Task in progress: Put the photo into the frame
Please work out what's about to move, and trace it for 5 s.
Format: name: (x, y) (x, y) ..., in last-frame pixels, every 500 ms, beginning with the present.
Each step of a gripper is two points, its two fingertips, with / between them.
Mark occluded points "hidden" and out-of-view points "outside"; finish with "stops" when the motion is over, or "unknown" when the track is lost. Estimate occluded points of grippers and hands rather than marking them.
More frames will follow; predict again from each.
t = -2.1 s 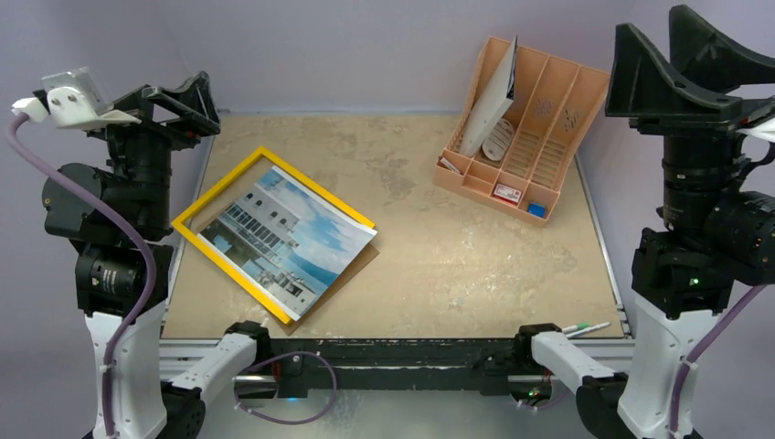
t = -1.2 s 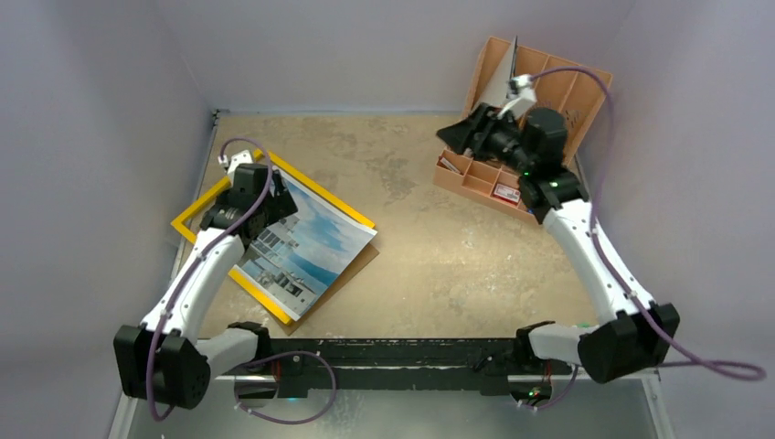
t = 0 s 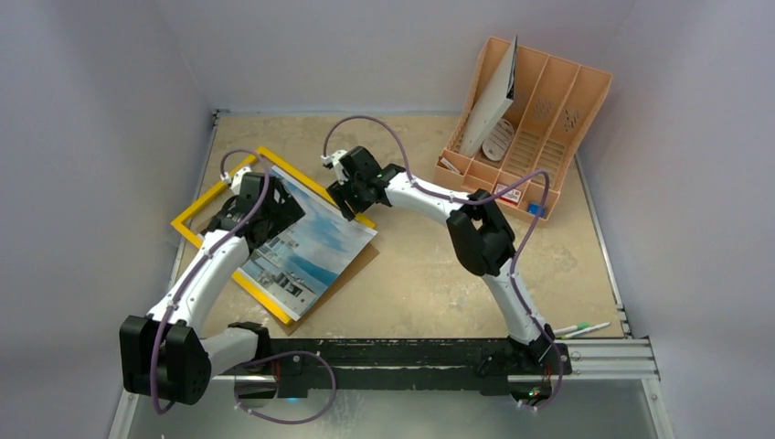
yellow picture frame: (275, 230) (275, 230) (280, 219) (288, 219) (295, 220) (298, 218) (300, 212) (299, 202) (292, 194) (288, 196) (268, 175)
photo of a building: (287, 241) (287, 241) (296, 233) (303, 235) (308, 235) (310, 235) (315, 237) (326, 235) (340, 226) (349, 220) (350, 215)
robot's left gripper: (270, 233)/(298, 213) (271, 234)/(299, 215) (278, 232)/(306, 212) (301, 208)/(322, 184) (324, 202)/(340, 179) (340, 188)/(350, 170) (352, 176)/(355, 170) (350, 155)/(352, 149) (332, 147)/(334, 140) (325, 147)/(329, 140) (303, 132)/(307, 125)
robot's right gripper: (345, 215)/(360, 202) (350, 216)/(354, 212) (355, 200)/(360, 196) (363, 200)/(368, 196) (370, 203)/(375, 200) (370, 205)/(375, 202) (372, 207)/(377, 204) (361, 194)/(385, 183) (354, 186)/(374, 176) (349, 190)/(354, 187) (337, 188)/(341, 180)

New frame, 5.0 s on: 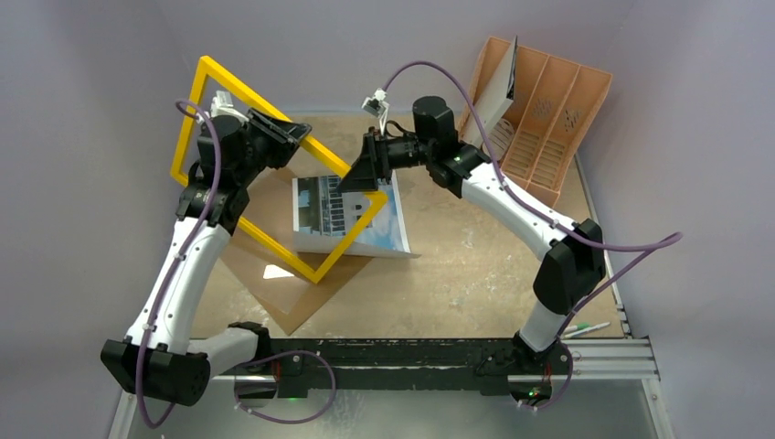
yellow picture frame: (270, 177) (241, 145) (251, 122) (308, 128) (341, 145) (349, 148) (356, 142) (352, 140) (389, 150) (385, 173) (381, 195)
robot's left gripper: (304, 133)/(308, 126) (282, 105)/(286, 100) (286, 84)/(290, 80) (315, 96)/(323, 86) (345, 102)/(347, 97) (355, 109)/(355, 103) (356, 105)/(356, 99) (351, 119)/(354, 105) (326, 152)/(344, 133) (281, 195)/(310, 176) (262, 206)/(292, 185)
robot's right gripper: (337, 189)/(342, 181) (326, 188)/(325, 185) (326, 174)/(326, 171) (349, 176)/(353, 174) (358, 182)/(367, 179) (367, 152)/(375, 149) (355, 153)/(359, 153) (358, 159)/(358, 160) (375, 158)/(377, 159) (364, 190)/(367, 190) (336, 223)/(340, 223)

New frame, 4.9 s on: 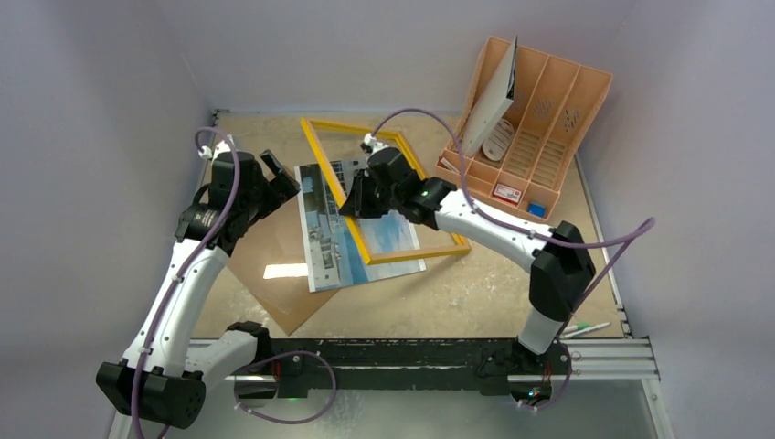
yellow picture frame: (383, 192) (374, 210) (373, 212) (375, 213) stops
robot's left gripper: (267, 205)/(297, 184) (257, 210)/(289, 188) (252, 206)/(283, 185) (198, 231)/(219, 201) (193, 260)/(208, 230) (205, 269)/(217, 237) (208, 265)/(217, 233) (209, 261)/(216, 230) (213, 260)/(219, 230) (220, 261)/(224, 234) (216, 249)/(220, 226)
robot's right gripper: (343, 213)/(346, 213) (326, 245)/(330, 245) (306, 237)/(325, 238) (352, 197)/(370, 199) (372, 197)/(389, 199) (371, 204)/(387, 206) (314, 212)/(327, 210) (285, 239)/(297, 233) stops

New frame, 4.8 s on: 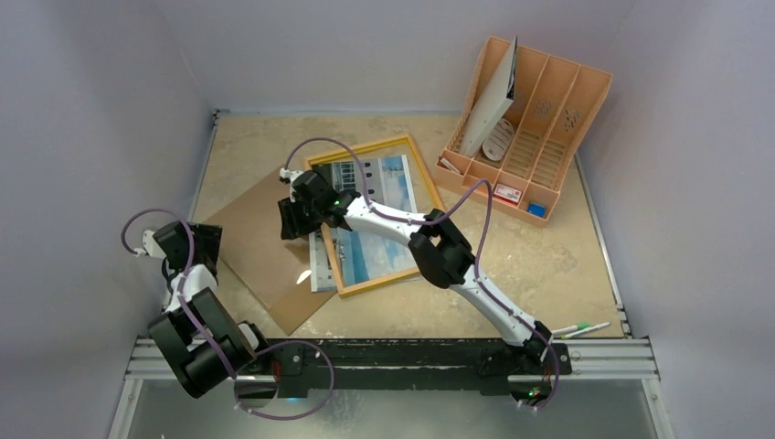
robot's left gripper: (216, 250)/(219, 227) (218, 243)/(223, 222) (221, 230)/(225, 210) (223, 230)/(230, 209) (222, 226)/(231, 207) (208, 212)/(220, 190) (213, 206)/(226, 185) (216, 202)/(230, 182) (228, 200)/(238, 182) (233, 197)/(240, 181) (237, 191)/(242, 178)

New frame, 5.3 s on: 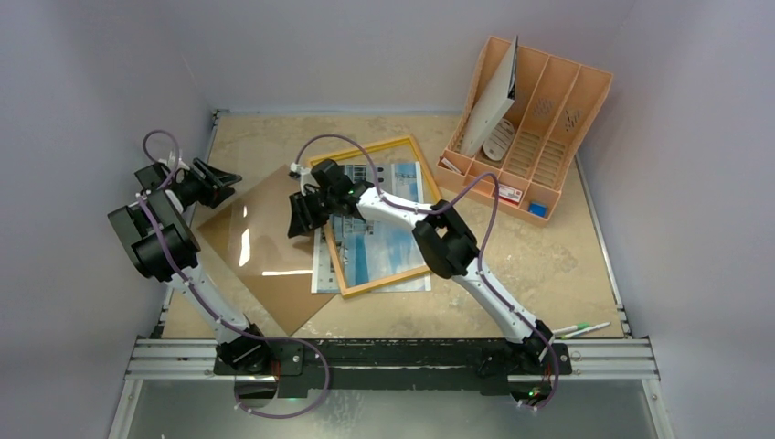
yellow picture frame: (383, 215) (393, 217) (398, 217) (398, 217) (398, 217) (400, 217) (403, 216) (403, 216) (393, 222) (387, 227) (384, 229)
photo of a building: (371, 227) (383, 229) (387, 230) (387, 230) (387, 230) (384, 229) (377, 227) (377, 227) stops
clear plastic sheet: (302, 227) (311, 225) (315, 224) (315, 224) (314, 223) (300, 207) (270, 173) (254, 145) (245, 126) (246, 120) (263, 99)
brown backing board: (287, 247) (299, 250) stops
peach desk organizer: (524, 130) (533, 127) (536, 126) stops
robot's left gripper: (238, 189)/(243, 178) (249, 193)/(254, 183) (269, 203)/(272, 193) (267, 203)/(268, 197) (259, 199)/(259, 198) (242, 181)/(243, 180) (201, 147)/(202, 146) (205, 113)/(206, 112) (203, 103)/(204, 102) (210, 106)/(211, 105) (210, 85)/(210, 84)
robot's right gripper: (294, 237)/(302, 233) (304, 241)/(311, 238) (306, 240)/(312, 238) (306, 239)/(312, 238) (306, 239)/(313, 238) (304, 236)/(317, 232) (322, 180)/(343, 176) (356, 224)/(378, 219) (333, 251)/(349, 246) (313, 256)/(330, 251) (385, 176)/(406, 173)

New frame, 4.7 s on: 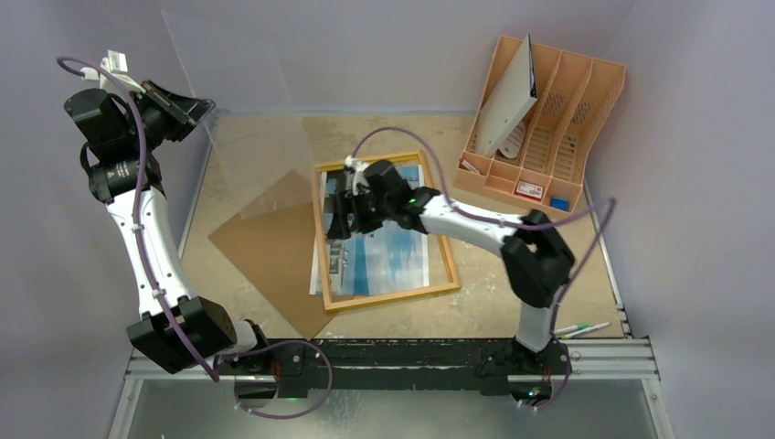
clear plastic sheet: (248, 119) (276, 89) (303, 79) (330, 70) (333, 73) (338, 84) (355, 134) (378, 202) (380, 212) (378, 226) (377, 229)
robot's left gripper: (211, 102)/(212, 101) (218, 68)/(218, 67) (246, 44)/(246, 44) (249, 37)/(248, 37) (250, 37)/(249, 37) (255, 46)/(253, 43) (261, 126)/(273, 108) (274, 223)/(288, 207) (289, 237)/(299, 224) (296, 238)/(306, 223) (302, 238)/(311, 225)
robot's right gripper: (330, 234)/(351, 227) (408, 151)/(431, 153) (414, 71)/(427, 74) (405, 66)/(412, 64) (408, 78)/(405, 70) (407, 83)/(407, 83) (406, 139)/(406, 139) (407, 173)/(407, 173) (406, 187)/(406, 187) (410, 203)/(410, 203) (408, 207)/(410, 210)

